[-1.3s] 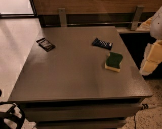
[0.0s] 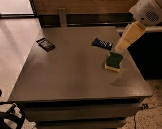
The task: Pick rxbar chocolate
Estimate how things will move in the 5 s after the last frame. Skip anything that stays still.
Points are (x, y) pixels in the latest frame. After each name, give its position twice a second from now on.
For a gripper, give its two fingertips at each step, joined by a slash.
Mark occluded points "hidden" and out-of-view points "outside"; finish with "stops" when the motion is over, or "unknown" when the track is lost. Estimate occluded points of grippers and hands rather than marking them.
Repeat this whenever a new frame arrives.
robot gripper: (118, 52)/(117, 47) (95, 45)/(94, 40) (73, 38)/(72, 34) (70, 38)/(69, 35) (63, 42)/(64, 38) (56, 46)/(57, 42) (50, 48)/(51, 43) (46, 49)/(48, 42) (43, 50)/(46, 42) (40, 51)/(44, 42) (38, 52)/(43, 42)

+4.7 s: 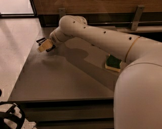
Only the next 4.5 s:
black rxbar chocolate wrapper: (46, 45) (46, 45) (46, 45) (46, 45) (46, 45) (45, 45) (45, 45) (47, 40) (49, 35) (53, 29)
robot gripper: (39, 51)/(43, 42) (37, 52)/(43, 42) (36, 54)/(43, 43) (36, 54)/(44, 43) (36, 52)/(46, 43) (38, 51)/(46, 43) (43, 48)/(46, 44) (45, 43)/(47, 40) (47, 38)/(49, 35) (50, 32)/(52, 29)

